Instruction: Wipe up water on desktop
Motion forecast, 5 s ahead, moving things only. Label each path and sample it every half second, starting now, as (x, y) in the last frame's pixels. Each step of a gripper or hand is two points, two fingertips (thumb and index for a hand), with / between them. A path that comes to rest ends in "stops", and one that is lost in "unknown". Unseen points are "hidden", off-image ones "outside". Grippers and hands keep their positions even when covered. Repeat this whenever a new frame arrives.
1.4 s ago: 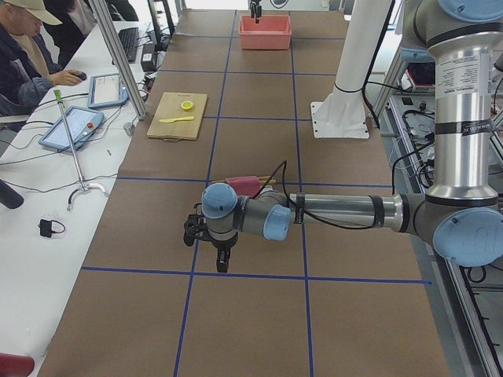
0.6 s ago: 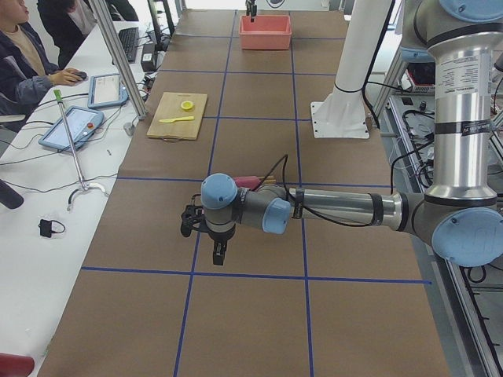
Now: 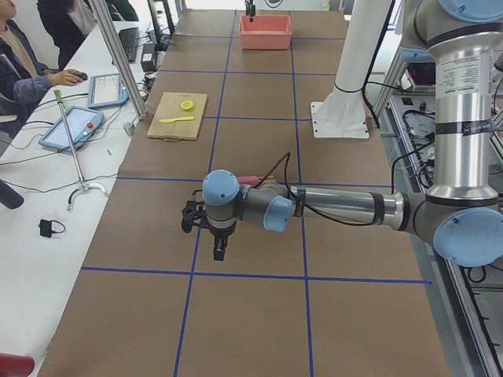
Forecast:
pink cloth: (245, 189) hidden hidden hidden (245, 189) (245, 189) (245, 189) (244, 188) (244, 188) (244, 167) (241, 137)
human hand on the left: (77, 73)/(84, 75) (64, 81)/(70, 84) (52, 88)/(55, 93) (48, 91)/(51, 96) (47, 91)/(51, 96) (42, 97)/(47, 99) stops
human hand on the right: outside outside outside outside (42, 83)/(46, 89) (38, 83)/(43, 89) (42, 82)/(46, 87) (47, 80)/(50, 84) (52, 78)/(54, 82) (40, 81)/(44, 86) (36, 82)/(41, 88)
robot's left gripper: (221, 254)/(225, 228) (220, 245)/(225, 219) (222, 234)/(227, 209) (226, 225)/(227, 200) (235, 190)/(231, 169) (242, 186)/(237, 168) (244, 187)/(240, 174) (244, 187)/(241, 176) (243, 182)/(243, 181) (246, 166)/(246, 165) (236, 118)/(236, 118)

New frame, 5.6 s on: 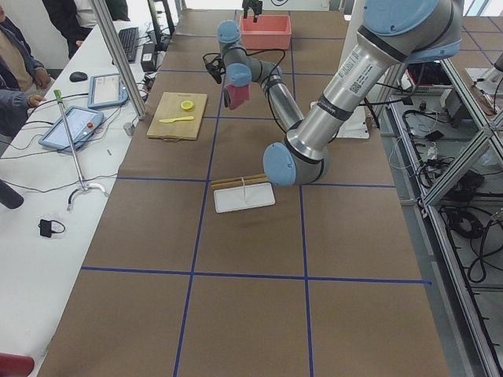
pink cloth: (237, 95) (236, 86) (236, 78) (240, 77) (244, 76) (248, 76) (248, 76) (250, 81) (256, 91) (261, 97) (263, 86)
human hand on the right: (39, 82)/(43, 88) (47, 79)/(50, 84) (55, 75)/(57, 79) (49, 78)/(52, 83) (42, 80)/(46, 86) (38, 82)/(43, 89) (48, 78)/(52, 83) (51, 77)/(54, 82) (45, 80)/(49, 86) (40, 82)/(45, 88) (45, 80)/(49, 86)
robot's left gripper: (235, 84)/(235, 83) (232, 71)/(232, 71) (235, 68)/(234, 67) (241, 65)/(240, 65) (244, 66)/(244, 65) (246, 65)/(245, 65) (246, 65)/(245, 65) (247, 65)/(246, 64) (247, 72)/(238, 64) (228, 99)/(217, 81) (219, 144)/(215, 124)
robot's right gripper: (255, 23)/(246, 20) (255, 38)/(243, 34) (260, 59)/(248, 55) (262, 65)/(250, 60) (261, 67)/(251, 63) (261, 68)/(251, 64) (256, 68)/(254, 67) (255, 67)/(255, 67) (258, 71)/(258, 71) (267, 92)/(267, 91) (270, 88)/(270, 87)

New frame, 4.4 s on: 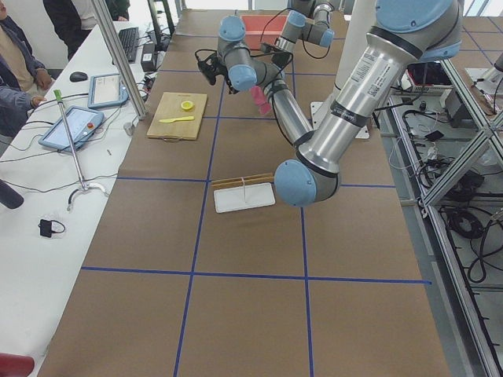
pink cloth: (261, 99) (262, 88) (264, 76) (266, 71) (268, 75) (271, 78) (274, 87) (277, 95) (272, 70) (266, 40) (263, 29)
human hand on the right: (39, 82)/(45, 89) (44, 80)/(49, 86) (50, 78)/(53, 83) (50, 78)/(53, 83) (44, 80)/(48, 86) (38, 82)/(42, 88) (39, 83)/(44, 90) (44, 83)/(49, 88) (47, 81)/(51, 86) stops
robot's left gripper: (231, 93)/(219, 76) (220, 139)/(214, 118) (216, 177)/(216, 155) (218, 194)/(219, 171) (216, 208)/(219, 184) (221, 216)/(223, 191) (223, 222)/(226, 197) (223, 220)/(225, 196) (222, 219)/(224, 194) stops
robot's right gripper: (267, 90)/(266, 89) (269, 91)/(269, 90) (268, 68)/(268, 68) (270, 73)/(270, 73) (277, 97)/(277, 96) (274, 77)/(274, 76) (278, 75)/(278, 74) (282, 93)/(282, 93) (274, 70)/(274, 69) (271, 34)/(271, 34) (268, 4)/(267, 4)

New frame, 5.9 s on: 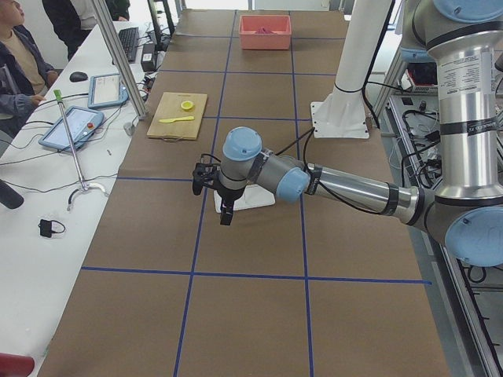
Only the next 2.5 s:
robot's left gripper: (223, 221)/(226, 196) (228, 236)/(233, 211) (231, 239)/(235, 213) (233, 241)/(237, 215) (235, 240)/(238, 214) (234, 235)/(237, 209)
robot's right gripper: outside (269, 3)/outside (268, 4)/outside (267, 4)/outside (261, 5)/outside (260, 5)/outside

